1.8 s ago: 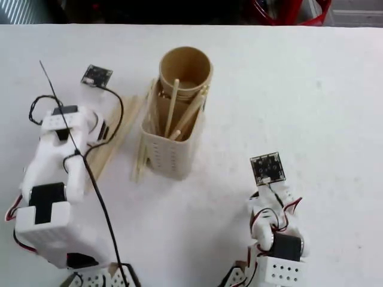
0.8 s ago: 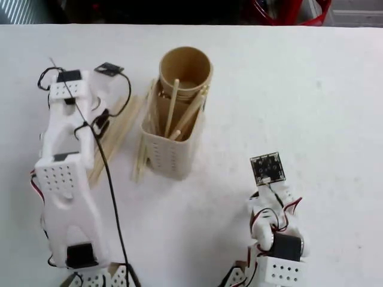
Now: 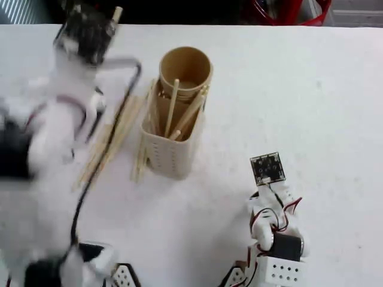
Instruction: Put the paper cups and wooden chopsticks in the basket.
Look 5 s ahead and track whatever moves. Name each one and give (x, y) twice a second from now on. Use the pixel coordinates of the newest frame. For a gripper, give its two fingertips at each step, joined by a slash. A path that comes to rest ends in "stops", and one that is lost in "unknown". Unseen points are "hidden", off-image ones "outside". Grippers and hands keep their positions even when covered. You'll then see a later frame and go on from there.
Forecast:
wooden chopstick: (96, 75) (128, 91) (160, 107) (192, 123) stops
wooden chopstick: (99, 146) hidden hidden hidden hidden (99, 146) (99, 146) (99, 146) (97, 145) (91, 140) (94, 116)
wooden chopstick: (108, 141) hidden hidden hidden hidden (108, 141) (108, 141) (108, 141) (103, 140) (97, 135) (100, 108)
left gripper: (93, 85)/(99, 89) (125, 77)/(133, 82) (157, 69)/(167, 76) (189, 61)/(200, 69) (126, 87)/(137, 93) (81, 111)/(92, 116) (107, 121)/(116, 127) (108, 122)/(116, 127) (104, 124)/(111, 128) (97, 121)/(103, 125) (97, 108)/(105, 111)

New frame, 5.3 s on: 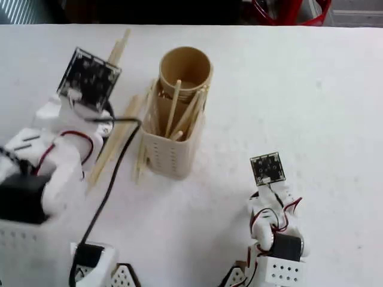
wooden chopstick: (97, 99) (155, 73) (182, 68) (187, 88) (185, 115) (185, 121) stops
wooden chopstick: (104, 89) (164, 63) (189, 61) (192, 86) (188, 117) (187, 124) stops
left gripper: (98, 98)/(107, 102) (159, 54)/(172, 61) (189, 49)/(201, 56) (177, 55)/(189, 61) (155, 63)/(168, 70) (141, 83)/(153, 89) (128, 105)/(139, 110) (116, 128)/(126, 132) (114, 128)/(124, 132) (106, 126)/(117, 129) (106, 121)/(116, 124)

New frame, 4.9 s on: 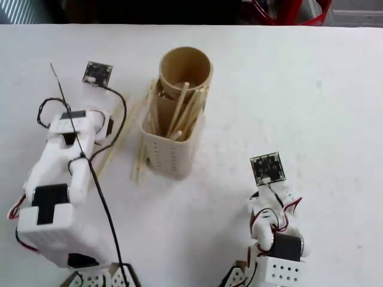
wooden chopstick: (108, 140) (105, 139) (105, 139) (86, 105) (153, 63) (184, 51) (183, 105) (177, 118) stops
left gripper: (106, 121)/(117, 124) (106, 121)/(114, 124) (108, 124)/(112, 126) (87, 95)/(92, 96) (151, 61)/(157, 65) (185, 41)/(191, 45) (166, 38)/(175, 44) (126, 57)/(135, 61) (107, 118)/(114, 121) (109, 118)/(117, 122) (117, 118)/(126, 122)

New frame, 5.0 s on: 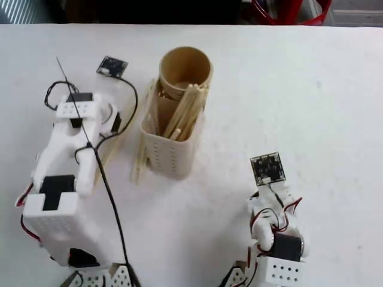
wooden chopstick: (111, 144) (111, 144) (108, 140) (101, 116) (145, 87) (181, 62) (186, 68) (185, 116) (183, 118) stops
left gripper: (117, 118)/(126, 122) (119, 121)/(125, 125) (113, 120)/(117, 122) (104, 101)/(109, 103) (145, 78)/(151, 81) (180, 57)/(186, 61) (185, 48)/(194, 52) (179, 55)/(189, 61) (141, 92)/(152, 96) (113, 121)/(124, 125) (121, 125)/(130, 129)

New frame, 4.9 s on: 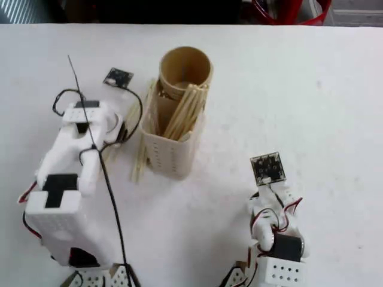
wooden chopstick: (111, 149) (113, 148) (102, 145) (102, 108) (141, 84) (165, 70) (169, 70) (173, 70) (178, 89) (182, 120) (183, 127)
wooden chopstick: (126, 127) (126, 127) (111, 124) (108, 87) (148, 65) (174, 51) (178, 50) (183, 51) (186, 76) (186, 119) (186, 129)
left gripper: (121, 124)/(131, 129) (121, 127)/(127, 130) (107, 125)/(113, 127) (102, 96)/(109, 99) (140, 70)/(152, 75) (165, 54)/(178, 61) (168, 54)/(182, 61) (173, 56)/(186, 63) (170, 59)/(183, 66) (163, 63)/(174, 69) (80, 94)/(92, 96)

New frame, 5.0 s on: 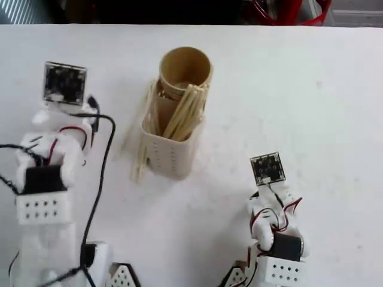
wooden chopstick: (193, 123) (193, 123) (193, 123) (193, 123) (193, 123) (193, 123) hidden hidden (214, 126) (223, 127) (211, 129)
wooden chopstick: (185, 121) (185, 121) (185, 121) (185, 121) (185, 121) (185, 121) (188, 121) (195, 122) (202, 123) (214, 125) (204, 126)
wooden chopstick: (187, 124) (187, 124) (187, 124) (187, 124) (187, 124) (187, 124) (190, 124) (198, 125) (206, 126) (218, 127) (207, 128)
wooden chopstick: (177, 118) (177, 118) (177, 118) (177, 118) (177, 118) (177, 118) (180, 119) (187, 120) (194, 121) (206, 123) (199, 124)
wooden chopstick: (181, 120) (181, 120) (181, 120) (181, 120) (181, 120) (181, 120) (184, 120) (191, 121) (198, 122) (211, 124) (202, 126)
wooden chopstick: (183, 127) (183, 127) (183, 127) (183, 127) (183, 127) (183, 127) (187, 128) (198, 129) (208, 129) (221, 131) (209, 132)
wooden chopstick: (186, 129) (186, 129) (186, 129) (186, 129) (186, 129) (186, 129) (191, 129) (202, 130) (213, 131) (227, 132) (213, 133)
beige plastic basket: (174, 123) (174, 123) (174, 123) (174, 123) (174, 123) (174, 123) (178, 123) (187, 122) (196, 121) (209, 122) (202, 122)
stack of brown paper cups: (185, 74) (185, 74) (185, 74) (185, 74) (185, 74) (185, 74) (188, 73) (194, 71) (201, 70) (212, 72) (200, 74)
left gripper: (80, 94)/(92, 96) (123, 125)/(133, 129) (124, 114)/(135, 116) (88, 116)/(99, 114) (78, 121)/(89, 118) (76, 124)/(87, 121) stops
right gripper: (259, 195)/(265, 194) (259, 195)/(265, 194) (259, 195)/(265, 194) (251, 195)/(258, 193) (245, 174)/(261, 165) (223, 137)/(246, 125) (199, 105)/(219, 98) (210, 106)/(224, 101) (220, 106)/(229, 104) (233, 106)/(241, 105) (210, 107)/(224, 103)

